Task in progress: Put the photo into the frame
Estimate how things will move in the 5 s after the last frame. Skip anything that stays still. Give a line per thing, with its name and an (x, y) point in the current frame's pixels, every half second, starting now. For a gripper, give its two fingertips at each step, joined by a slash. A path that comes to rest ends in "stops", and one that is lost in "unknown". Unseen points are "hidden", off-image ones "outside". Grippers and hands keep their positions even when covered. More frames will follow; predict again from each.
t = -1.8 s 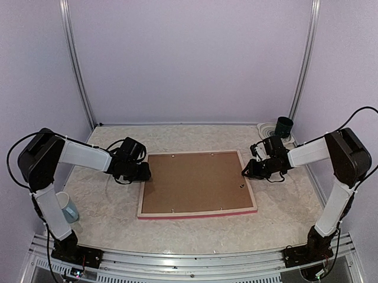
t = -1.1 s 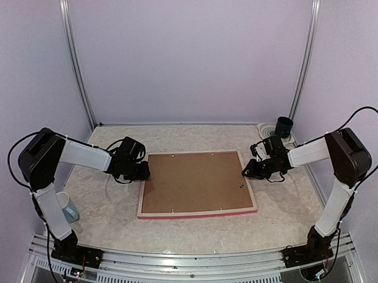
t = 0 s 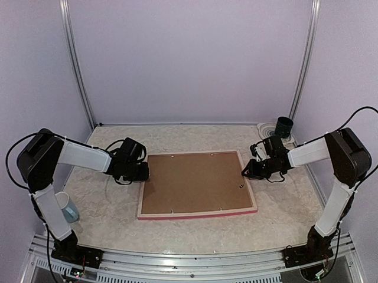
robot's left gripper: (142, 175)/(147, 175) (140, 176)/(148, 176) (138, 178)/(146, 178) (139, 178)/(146, 178) (141, 177)/(145, 176) (141, 177)/(145, 176) (141, 177)/(145, 176) (130, 170)/(138, 167) (130, 177)/(139, 174) (133, 177)/(141, 174) (134, 177)/(143, 175)
robot's right gripper: (243, 174)/(246, 174) (243, 174)/(246, 174) (243, 174)/(245, 174) (243, 173)/(245, 174) (243, 173)/(245, 174) (243, 173)/(245, 174) (243, 173)/(245, 174) (241, 175)/(246, 176) (240, 174)/(248, 175) (241, 184)/(250, 184) (240, 187)/(250, 187)

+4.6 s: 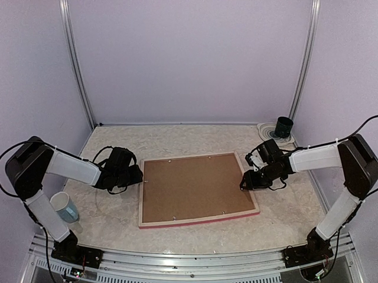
robot's right gripper: (241, 186)/(250, 186) (241, 187)/(250, 187) (241, 187)/(250, 187) (242, 188)/(250, 187) (244, 188)/(251, 187) (247, 187)/(252, 186) (247, 187)/(253, 186) (248, 182)/(256, 181) (245, 191)/(254, 189) (245, 187)/(254, 185) (244, 184)/(249, 183)

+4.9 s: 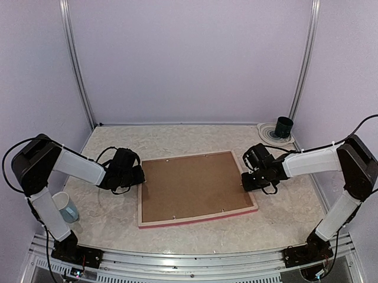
robot's left gripper: (139, 176)/(142, 175) (139, 176)/(142, 175) (138, 176)/(142, 175) (137, 176)/(140, 175) (137, 176)/(140, 175) (134, 171)/(144, 169) (136, 155)/(158, 155) (189, 186)/(203, 207) (198, 209)/(203, 226) (203, 216)/(204, 220) (202, 216)/(203, 220)
robot's right gripper: (244, 184)/(250, 183) (245, 182)/(248, 182) (244, 181)/(247, 181) (241, 179)/(245, 179) (241, 179)/(245, 179) (238, 178)/(252, 176) (239, 172)/(258, 169) (249, 169)/(267, 169) (250, 172)/(268, 171) (250, 171)/(268, 171) (248, 171)/(263, 169)

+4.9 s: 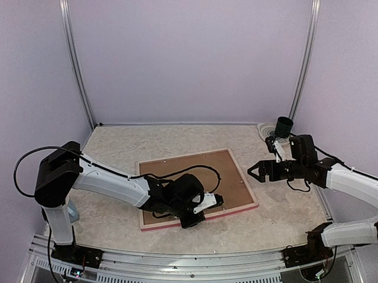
pink picture frame: (192, 186) (190, 183) (185, 177) (179, 170) (180, 170) (179, 170) (179, 170) (179, 170) (181, 171) (183, 170) (186, 165)
robot's left gripper: (203, 216)/(204, 219) (202, 208)/(203, 211) (193, 192)/(194, 195) (189, 175)/(191, 177) (189, 178)/(191, 180) (189, 176)/(190, 179) (189, 176)/(190, 178) (187, 174)/(189, 177) (163, 125)/(179, 144) (132, 125)/(148, 141) (127, 129)/(138, 148)
robot's right gripper: (249, 171)/(264, 170) (236, 171)/(249, 160) (234, 179)/(246, 156) (232, 190)/(239, 160) (231, 181)/(235, 153) (227, 182)/(227, 157) (225, 180)/(225, 167) (224, 174)/(224, 168) (227, 175)/(227, 169) (230, 167)/(229, 161) (236, 158)/(235, 152)

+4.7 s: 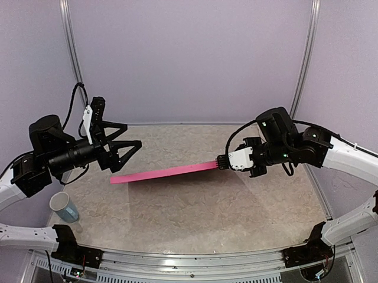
pink picture frame: (183, 169) (187, 163) (190, 157) (191, 159) (190, 161) (189, 164) (187, 162) (185, 160) (182, 158) stops
robot's left gripper: (126, 127)/(140, 143) (133, 139)/(144, 160) (136, 130)/(149, 156) (137, 138)/(150, 166) (148, 150)/(152, 161) (151, 163)/(152, 170) (148, 156)/(150, 163) (140, 153)/(142, 159) (137, 151)/(139, 157) stops
robot's right gripper: (231, 164)/(230, 158) (237, 157)/(237, 150) (241, 150)/(241, 144) (244, 151)/(243, 145) (244, 152)/(243, 146) (243, 155)/(241, 146) (247, 140)/(252, 106) (255, 140)/(259, 112) (246, 151)/(244, 129) (241, 151)/(237, 132) (236, 150)/(231, 133)

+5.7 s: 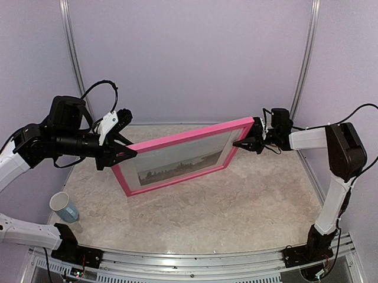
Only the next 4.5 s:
pink picture frame: (183, 158) (179, 153) (178, 149) (177, 147) (181, 152) (184, 156) (186, 160) (187, 162) (188, 164) (193, 163)
robot's left gripper: (133, 146)/(136, 153) (112, 112)/(130, 125) (99, 105)/(118, 112) (98, 113)/(117, 117) (100, 120)/(118, 122) (104, 139)/(124, 133) (118, 155)/(135, 146) (124, 160)/(141, 152) (127, 165)/(144, 157) (131, 170)/(149, 163)
robot's right gripper: (233, 144)/(232, 139) (232, 143)/(231, 138) (231, 140)/(230, 137) (226, 134)/(225, 134) (228, 140)/(228, 142) (230, 145)/(230, 147) (231, 149)/(232, 151) (232, 150)/(233, 153) (233, 154)/(234, 157) (235, 153)/(238, 157)

